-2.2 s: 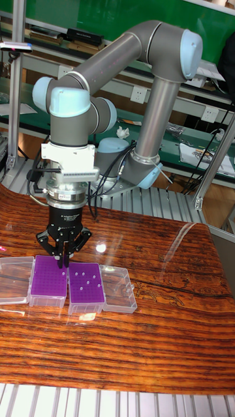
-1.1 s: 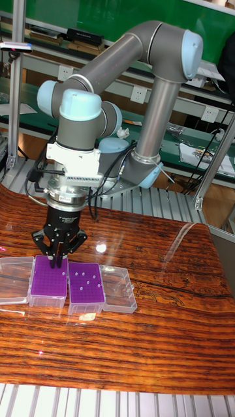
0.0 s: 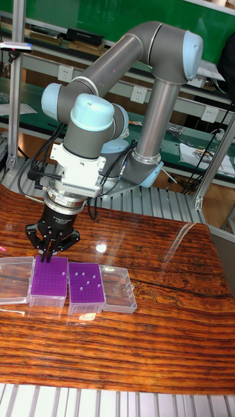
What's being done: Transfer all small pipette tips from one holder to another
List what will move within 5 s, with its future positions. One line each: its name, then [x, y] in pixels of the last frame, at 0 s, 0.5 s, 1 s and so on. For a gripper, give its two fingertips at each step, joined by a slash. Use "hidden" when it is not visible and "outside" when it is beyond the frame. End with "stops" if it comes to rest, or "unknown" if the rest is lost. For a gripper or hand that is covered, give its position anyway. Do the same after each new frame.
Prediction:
black two-finger gripper: [42, 262]/[48, 262] [42, 260]/[48, 261] [42, 259]/[47, 260] [43, 259]/[48, 259] [43, 258]/[49, 259] [44, 258]/[50, 259] [45, 259]/[50, 259] stops

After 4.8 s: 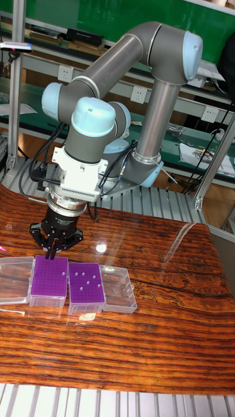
black two-finger gripper: [47, 258]/[52, 259] [47, 258]/[52, 259] [47, 258]/[52, 259] [47, 258]/[52, 259] [47, 258]/[52, 259] [47, 258]/[52, 259] [47, 258]/[52, 258] [47, 258]/[52, 258] [47, 258]/[53, 258] [56, 255]/[62, 256] [65, 253]/[71, 253]

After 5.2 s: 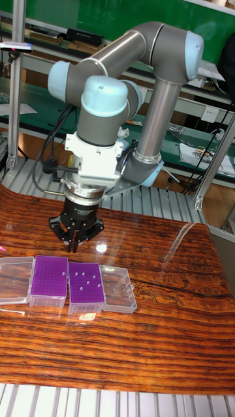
black two-finger gripper: [69, 252]/[75, 252] [72, 258]/[78, 259] [75, 264]/[81, 265] [76, 270]/[82, 270] [75, 275]/[81, 274] [74, 277]/[81, 276] stops

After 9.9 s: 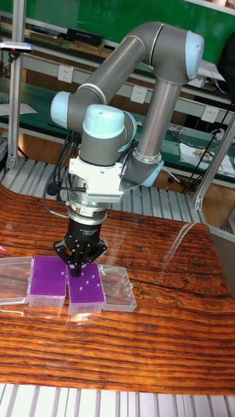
small clear pipette tip: hidden hidden [76, 272] [76, 270] [76, 264] [75, 260] [69, 261] [63, 262] [59, 263] [59, 267] [58, 269]
black two-finger gripper: [74, 276]/[78, 276] [74, 274]/[79, 274] [75, 272]/[79, 272] [75, 269]/[79, 269] [75, 263]/[79, 263] [74, 258]/[78, 258] [68, 259]/[72, 259] [62, 260]/[66, 260] [59, 262]/[63, 262] [58, 265]/[62, 265] [58, 268]/[62, 268]

